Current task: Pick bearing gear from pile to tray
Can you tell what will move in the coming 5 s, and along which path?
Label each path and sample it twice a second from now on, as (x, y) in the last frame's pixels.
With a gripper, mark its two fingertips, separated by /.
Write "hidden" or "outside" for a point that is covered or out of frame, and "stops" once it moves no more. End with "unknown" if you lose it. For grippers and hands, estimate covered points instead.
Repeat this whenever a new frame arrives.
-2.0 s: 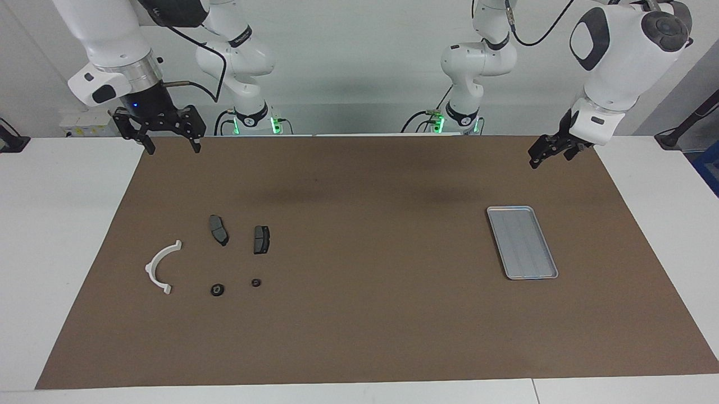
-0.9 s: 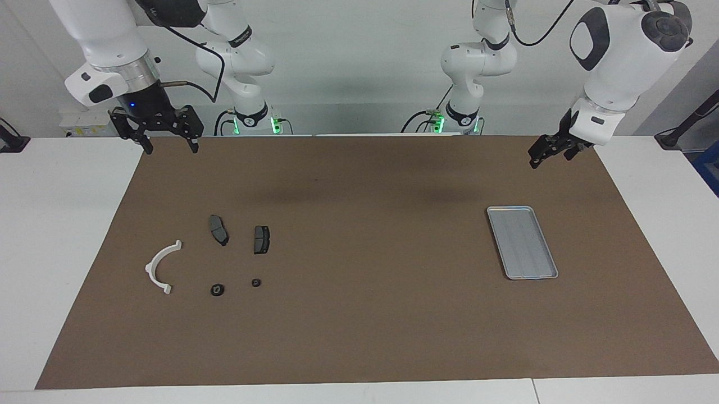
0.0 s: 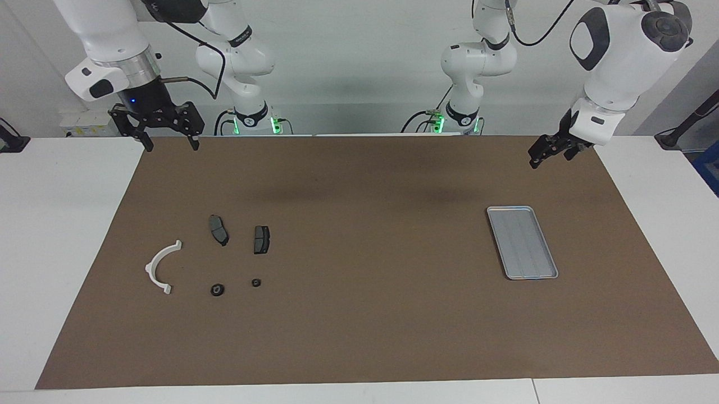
small black bearing gear: (256, 283) (256, 283) (256, 283) (256, 283) (256, 283) (256, 283) (256, 283) (256, 283) (254, 280) (248, 273) (289, 220)
robot's right gripper: (152, 148)/(195, 147) (165, 152)/(208, 149) (202, 204)/(240, 201) (226, 251)/(261, 248) (240, 275)/(273, 274) (239, 280)/(271, 281) (240, 282)/(267, 284) (244, 283)/(265, 284) (250, 283)/(258, 284) (244, 263)/(253, 264) (319, 199)/(328, 201)

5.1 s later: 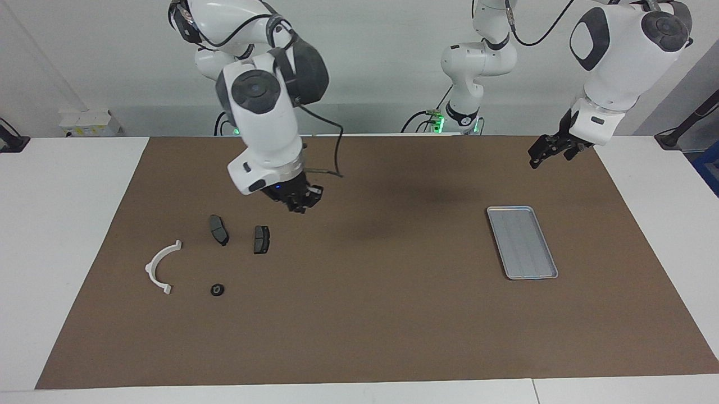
small black bearing gear: (298, 210) (401, 193) (407, 220) (403, 236) (399, 236) stops
robot's left gripper: (535, 165)/(567, 157) (535, 165)/(567, 157) (535, 165)/(567, 157) (535, 165)/(567, 157) (534, 165)/(566, 157) (524, 179)/(554, 170) (439, 209)/(466, 196) (385, 237)/(409, 225) (390, 240)/(407, 231) (391, 241)/(406, 233) (393, 241)/(403, 236)
robot's right gripper: (337, 194)/(346, 196) (397, 191)/(405, 194) (403, 226)/(410, 229) (399, 236)/(406, 239) (390, 233)/(403, 239) (341, 221)/(373, 233) (219, 254)/(259, 250) (197, 283)/(234, 276) (192, 290)/(226, 284) (198, 289)/(231, 285) (202, 289)/(232, 286)

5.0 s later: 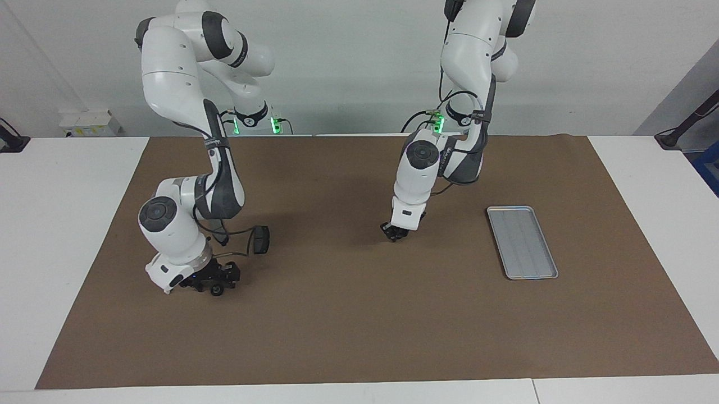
small black bearing gear: (395, 237) (395, 237) (427, 231) (469, 229) (516, 227) (510, 223) stops
larger black bearing gear: (217, 290) (215, 291) (212, 282) (279, 241) (373, 191) (391, 208) (396, 232) stops
robot's left gripper: (393, 241)/(403, 236) (396, 240)/(403, 236) (432, 235)/(439, 232) (525, 229)/(532, 229) (514, 227)/(521, 227) (512, 220)/(522, 220) (511, 224)/(522, 223) (491, 229)/(515, 224) (478, 232)/(504, 226) (472, 235)/(495, 228) (406, 244)/(427, 235)
robot's right gripper: (202, 289)/(232, 286) (209, 289)/(221, 288) (208, 280)/(221, 278) (284, 210)/(297, 212) (378, 188)/(390, 193) (395, 220)/(405, 225) (393, 230)/(402, 235) (390, 233)/(400, 238) (385, 231)/(402, 240) (354, 227)/(382, 242) (280, 222)/(317, 228)

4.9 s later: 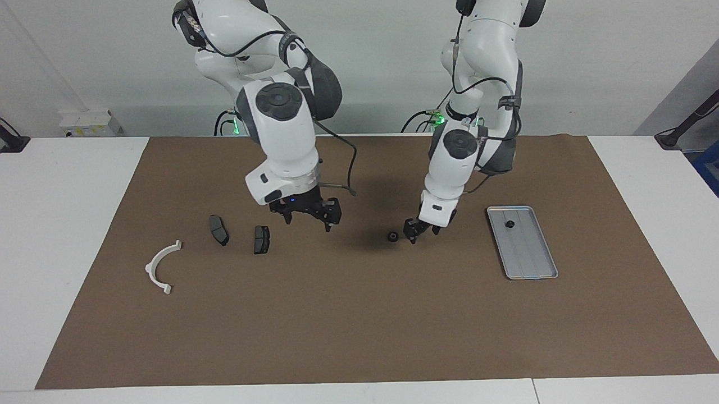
larger black bearing gear: (393, 237) (393, 237) (393, 237) (393, 237) (393, 237) (393, 237) (442, 241) (510, 246) (525, 249) stops
robot's left gripper: (413, 243)/(434, 234) (384, 242)/(404, 233) (383, 240)/(401, 232) (384, 241)/(400, 234) (386, 242)/(402, 235) (390, 241)/(400, 237) (428, 246)/(437, 241) (524, 247)/(535, 245) (518, 254)/(529, 252) (517, 255)/(527, 253) (519, 245)/(547, 238)
robot's right gripper: (290, 222)/(326, 229) (200, 234)/(241, 231) (171, 203)/(215, 199) (144, 154)/(192, 151) (145, 138)/(192, 136) (156, 148)/(200, 145) stops

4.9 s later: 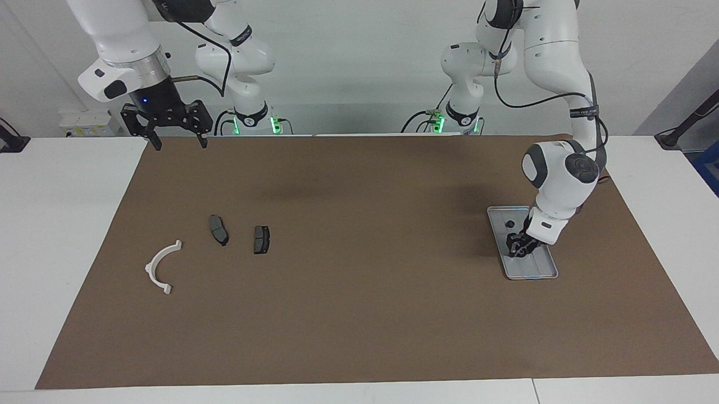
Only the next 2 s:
robot's left gripper: (514, 252)/(536, 247) (540, 200)/(571, 193) (543, 155)/(574, 149) (543, 163)/(575, 157) (546, 166)/(578, 160)

